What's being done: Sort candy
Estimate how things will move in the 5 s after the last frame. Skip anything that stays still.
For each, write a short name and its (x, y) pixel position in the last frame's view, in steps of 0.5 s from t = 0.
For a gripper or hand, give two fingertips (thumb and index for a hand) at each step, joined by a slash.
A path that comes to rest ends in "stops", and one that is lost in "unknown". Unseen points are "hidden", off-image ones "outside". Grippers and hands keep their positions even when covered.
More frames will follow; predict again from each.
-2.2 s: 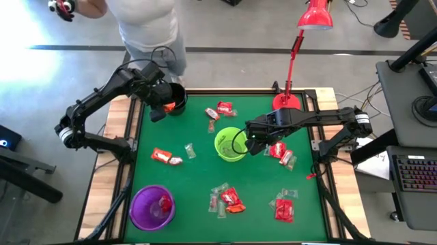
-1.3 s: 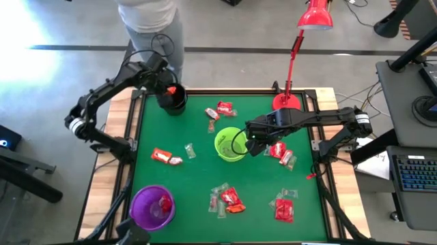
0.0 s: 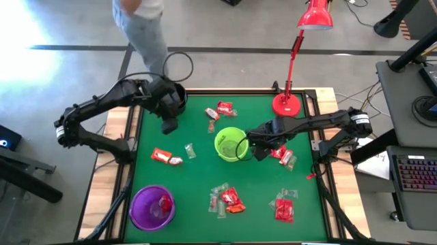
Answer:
robot's left gripper: (177, 115)/(178, 120) (174, 104)/(176, 108) (176, 91)/(178, 96) (170, 73)/(174, 77) (166, 63)/(170, 65) (171, 73)/(174, 76) (168, 90)/(171, 94) (173, 102)/(175, 106) (177, 97)/(180, 101) stops
robot's right gripper: (267, 149)/(273, 145) (265, 138)/(272, 135) (266, 132)/(273, 131) (251, 108)/(256, 104) (256, 97)/(261, 94) (265, 118)/(271, 117) (270, 134)/(277, 132) (271, 141)/(278, 139) (275, 148)/(281, 146) (274, 152)/(281, 151) (278, 149)/(279, 148)

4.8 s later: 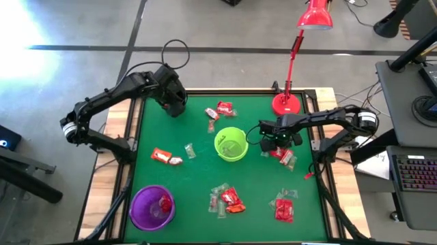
red candy packet: (277, 148) (279, 148) (279, 144) (264, 133) (239, 116) (217, 107) (209, 106) stops
robot's left gripper: (177, 97)/(179, 101) (176, 97)/(179, 101) (176, 97)/(179, 101) (171, 103)/(173, 107) (182, 107)/(183, 111) (187, 105)/(188, 109) (195, 105)/(195, 108) (198, 101)/(200, 103) (206, 101)/(208, 103) stops
robot's right gripper: (276, 150)/(281, 149) (277, 148)/(278, 148) (278, 144)/(278, 144) (269, 133)/(269, 133) (242, 116)/(242, 116) (217, 111)/(217, 111) (210, 110)/(210, 110) stops

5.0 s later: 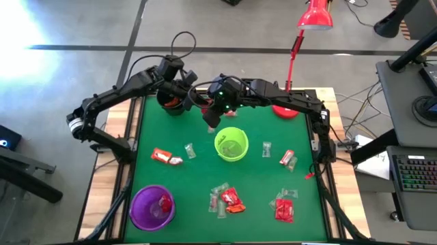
red candy packet: (206, 107) (204, 112) (184, 127) (161, 158) (148, 190) (146, 204) (154, 208) (158, 210) stops
robot's left gripper: (208, 103)/(208, 103) (205, 106)/(205, 106) (185, 123)/(185, 123) (163, 152)/(163, 152) (147, 187)/(147, 188) (150, 198)/(150, 199) (164, 179)/(164, 184) (167, 142)/(169, 146) (164, 135)/(166, 139) stops
robot's right gripper: (208, 109)/(209, 108) (210, 109)/(214, 104) (221, 108)/(225, 102) (225, 109)/(229, 103) (232, 113)/(236, 107) (235, 115)/(239, 109) (242, 121)/(245, 115) (244, 130)/(248, 123) (248, 151)/(252, 145) (236, 163)/(241, 158) (237, 176)/(242, 170)

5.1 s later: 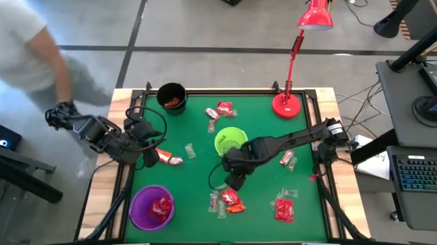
red candy packet: (231, 197) (231, 197) (231, 197) (231, 197) hidden hidden hidden (227, 178) (218, 165) (214, 153) (213, 150)
robot's left gripper: (164, 134)/(166, 139) (165, 135)/(167, 139) (165, 135)/(167, 139) (165, 135)/(167, 140) (166, 136)/(168, 140) (166, 140)/(168, 145) (169, 148)/(170, 152) (176, 154)/(178, 158) (187, 152)/(190, 157) (201, 151)/(204, 155) (207, 151)/(210, 155)
robot's right gripper: (237, 177)/(241, 171) (231, 190)/(236, 184) (228, 196)/(233, 190) (227, 200)/(233, 195) (230, 203)/(235, 197) (232, 198)/(232, 198) (234, 193)/(234, 193) (231, 183)/(231, 183) (217, 166)/(217, 166) (213, 155)/(213, 155) (214, 153)/(214, 153)

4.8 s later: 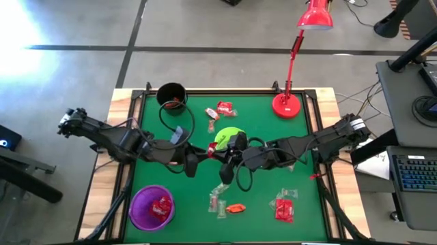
red candy packet: (212, 150) (214, 148) (214, 148) (214, 148) (211, 149) (199, 151) (165, 191) (147, 208) (150, 207) (153, 207) (156, 209)
robot's left gripper: (207, 151)/(210, 155) (208, 149)/(211, 153) (212, 147)/(215, 150) (213, 146)/(215, 148) (215, 147)/(215, 147) (199, 149)/(199, 149) (166, 190)/(166, 190) (146, 204)/(146, 205) (146, 195)/(147, 197) (147, 202)/(148, 205) (167, 171)/(168, 177)
robot's right gripper: (212, 153)/(212, 153) (214, 150)/(214, 150) (214, 151)/(214, 151) (214, 151)/(214, 151) (213, 153)/(214, 151) (215, 153)/(218, 147) (221, 152)/(224, 146) (221, 153)/(224, 146) (221, 153)/(224, 146) (221, 152)/(225, 146) (220, 142)/(224, 136)

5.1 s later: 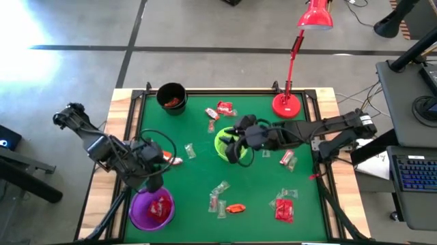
hand on the right: outside outside outside outside outside outside outside (48, 122)/(56, 127) (80, 61)/(81, 68) outside outside
robot's left gripper: (169, 162)/(171, 168) (170, 134)/(173, 139) (165, 99)/(170, 102) (166, 75)/(171, 78) (163, 68)/(168, 70) (163, 69)/(168, 72) (170, 74)/(174, 78) stops
robot's right gripper: (220, 136)/(224, 131) (222, 105)/(227, 101) (213, 101)/(217, 96) (206, 104)/(210, 100) (205, 105)/(209, 101) (205, 110)/(208, 106) (209, 111)/(213, 107) (212, 112)/(215, 109) (213, 115)/(216, 111) (213, 117)/(217, 114) (215, 116)/(215, 115)

